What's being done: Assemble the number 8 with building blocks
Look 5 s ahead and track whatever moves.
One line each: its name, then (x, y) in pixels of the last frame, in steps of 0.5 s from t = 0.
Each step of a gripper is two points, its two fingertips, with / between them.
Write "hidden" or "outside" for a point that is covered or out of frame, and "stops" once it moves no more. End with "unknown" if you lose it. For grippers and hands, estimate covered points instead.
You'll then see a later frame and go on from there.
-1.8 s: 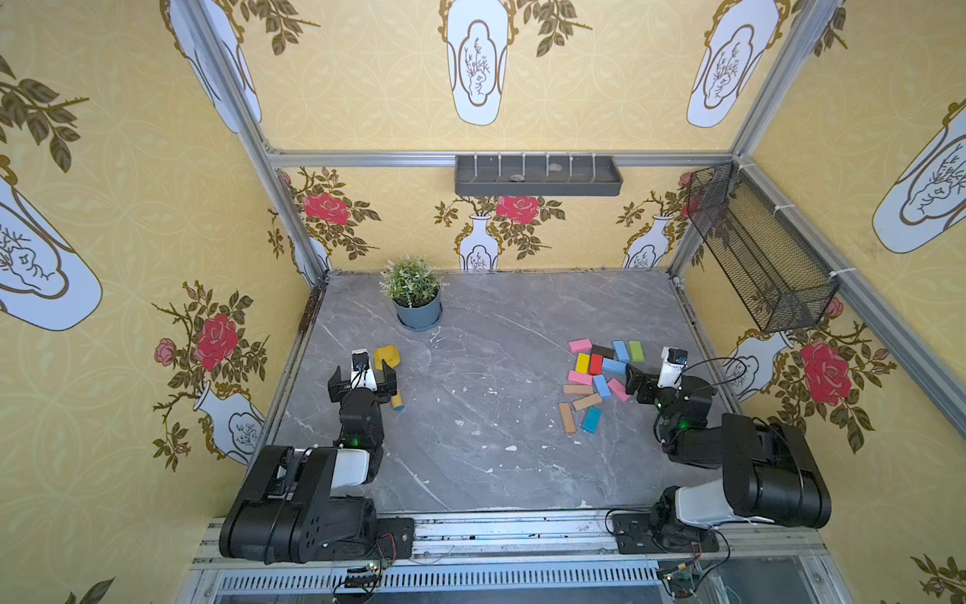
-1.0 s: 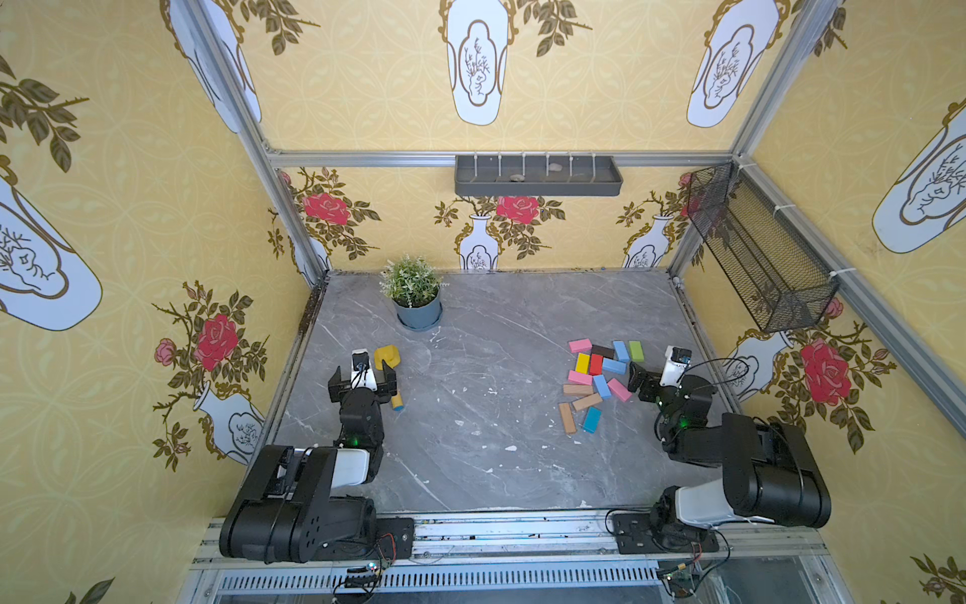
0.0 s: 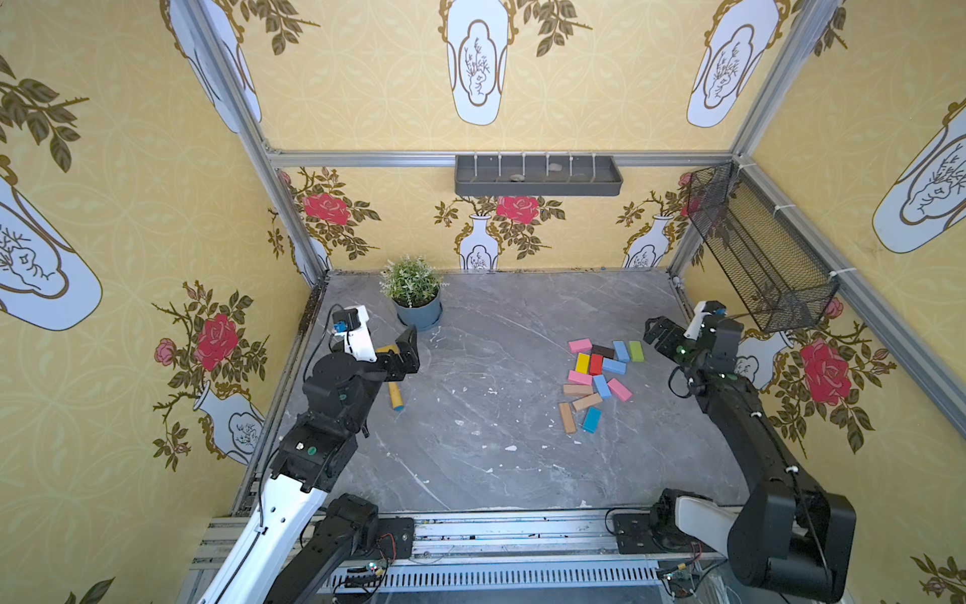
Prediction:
left gripper: (362, 335)/(412, 328) (385, 369)/(428, 371) (393, 381)/(434, 386) stops
right gripper: (643, 338)/(649, 319) (594, 338)/(603, 320) (573, 342)/(587, 328) (567, 348)/(587, 337) (569, 349)/(587, 339) (547, 346)/(565, 340) (499, 343)/(521, 341) (470, 346)/(494, 346) (467, 345)/(494, 346) stops

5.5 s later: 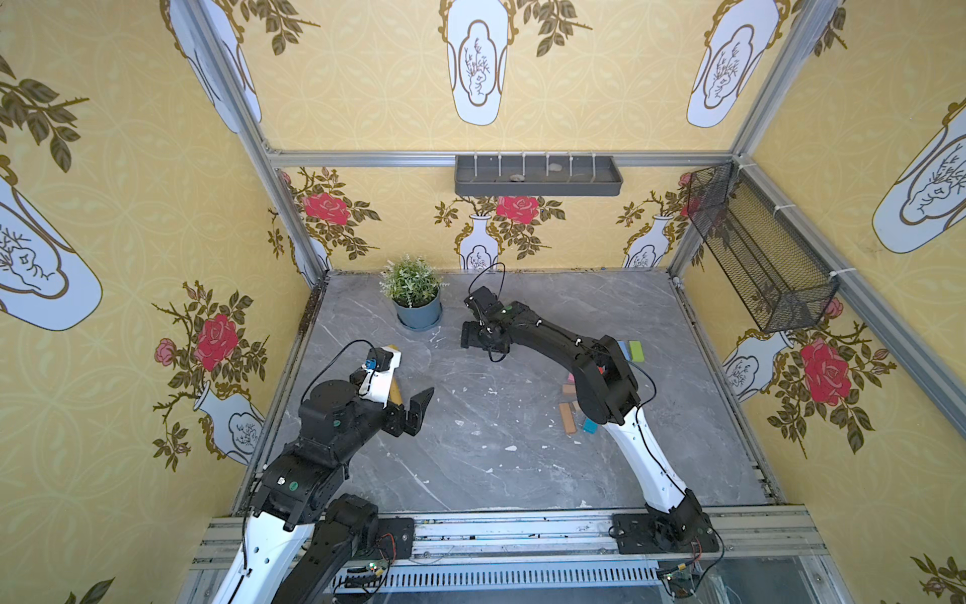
dark brown block: hidden (602, 352) hidden hidden (602, 352) (602, 352) (601, 352) (600, 352) (593, 348) (572, 336) (524, 340)
right gripper: (462, 344)/(495, 346) (510, 326)/(542, 331) (566, 341)/(597, 351) (589, 346)/(620, 361) (588, 339)/(618, 359) (587, 336)/(615, 356) (588, 337)/(613, 356) (588, 339)/(610, 355) (586, 337)/(604, 351) (565, 327)/(583, 337) (513, 332)/(533, 337)

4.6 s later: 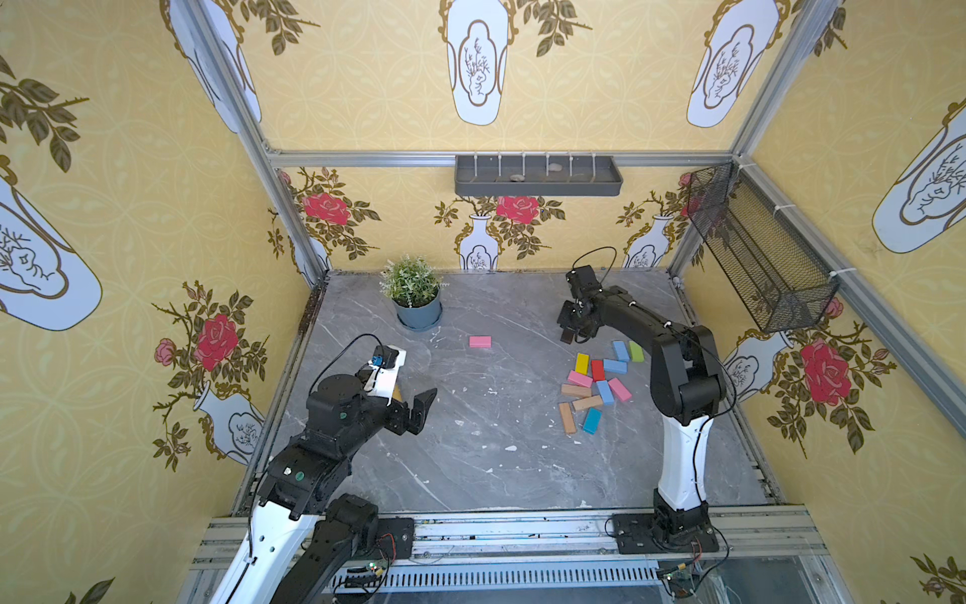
dark brown block: (568, 334) (517, 343) (488, 358) (483, 360) (478, 361) (478, 361) hidden hidden hidden hidden hidden
left gripper: (395, 382)/(438, 388) (395, 382)/(438, 388) (395, 382)/(438, 388) (395, 382)/(438, 387) (397, 379)/(438, 385) (420, 378)/(455, 381) (456, 384)/(485, 389) (471, 375)/(500, 380) (472, 367)/(499, 370) stops
right gripper: (560, 325)/(578, 334) (506, 336)/(526, 340) (477, 351)/(497, 353) (472, 352)/(493, 354) (468, 347)/(492, 350) (510, 340)/(537, 343) (557, 359)/(584, 362) (565, 366)/(592, 371) (567, 376)/(593, 379) stops

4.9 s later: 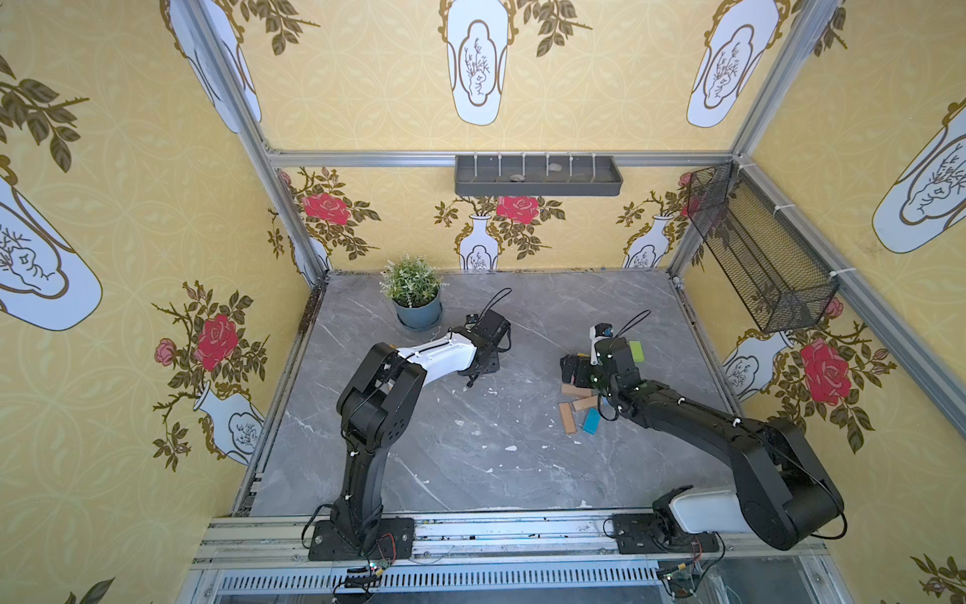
left gripper: (471, 365)/(495, 370) (469, 365)/(494, 370) (466, 365)/(491, 368) (465, 364)/(488, 368) (464, 363)/(487, 367) (462, 361)/(486, 366) (461, 361)/(487, 365) (461, 361)/(487, 364) (462, 346)/(491, 348) (464, 326)/(496, 328) (466, 307)/(500, 308)
right gripper: (563, 376)/(589, 381) (562, 376)/(587, 381) (560, 376)/(586, 381) (560, 376)/(586, 381) (559, 376)/(586, 381) (559, 376)/(586, 381) (558, 376)/(586, 381) (558, 376)/(586, 381) (561, 370)/(588, 375) (564, 363)/(592, 369) (567, 356)/(596, 362)

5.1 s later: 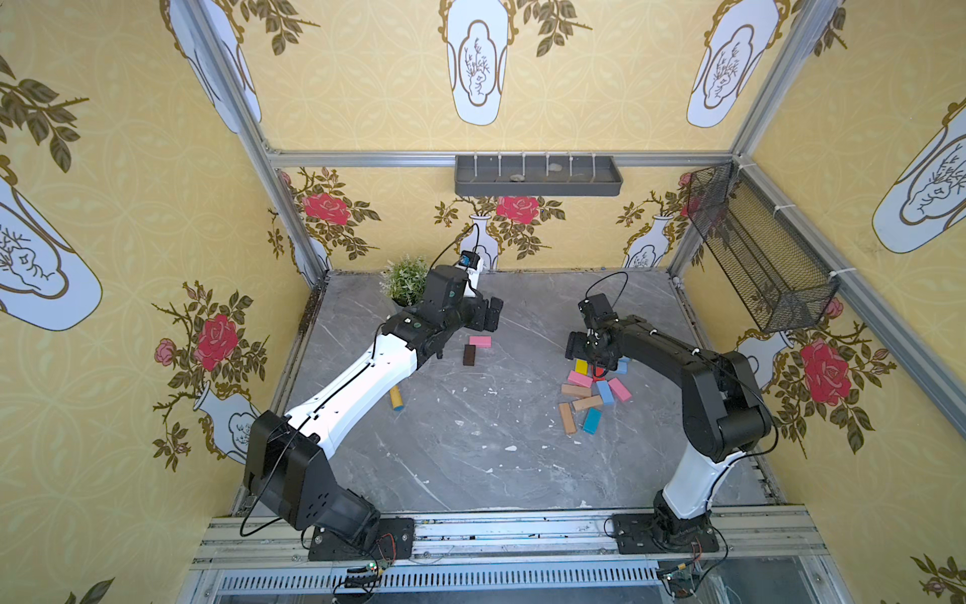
yellow block: (583, 364) (583, 364) hidden hidden hidden hidden hidden hidden hidden (492, 355) (492, 355)
left gripper: (466, 304)/(501, 304) (463, 307)/(499, 307) (462, 308)/(498, 308) (456, 308)/(492, 308) (435, 309)/(471, 308) (424, 309)/(459, 307) stops
right gripper: (568, 355)/(596, 361) (561, 359)/(591, 365) (565, 365)/(589, 368) (557, 364)/(579, 367) (511, 364)/(531, 365) (488, 363)/(507, 363) (481, 363)/(501, 362) (479, 364)/(501, 362) (478, 364)/(503, 362) (487, 349)/(515, 350) (544, 341)/(573, 349)

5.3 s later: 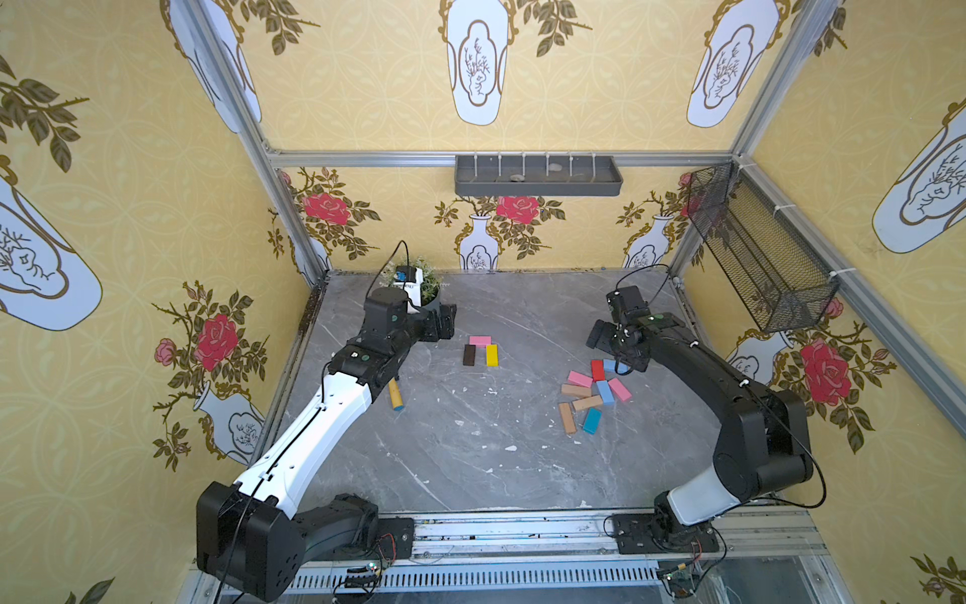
left gripper: (421, 308)/(456, 307) (421, 308)/(456, 307) (422, 308)/(457, 307) (423, 308)/(457, 307) (423, 308)/(458, 307) (424, 308)/(459, 307) (424, 308)/(459, 307) (419, 308)/(454, 307) (403, 309)/(438, 307) (386, 311)/(421, 310) (385, 311)/(420, 310)
right gripper: (589, 343)/(619, 356) (609, 329)/(643, 360) (619, 328)/(647, 365) (626, 328)/(650, 368) (625, 328)/(647, 365) (623, 329)/(643, 363) (623, 331)/(642, 361) (587, 324)/(608, 345) (512, 344)/(536, 350) (473, 375)/(499, 375) (466, 381)/(494, 379)

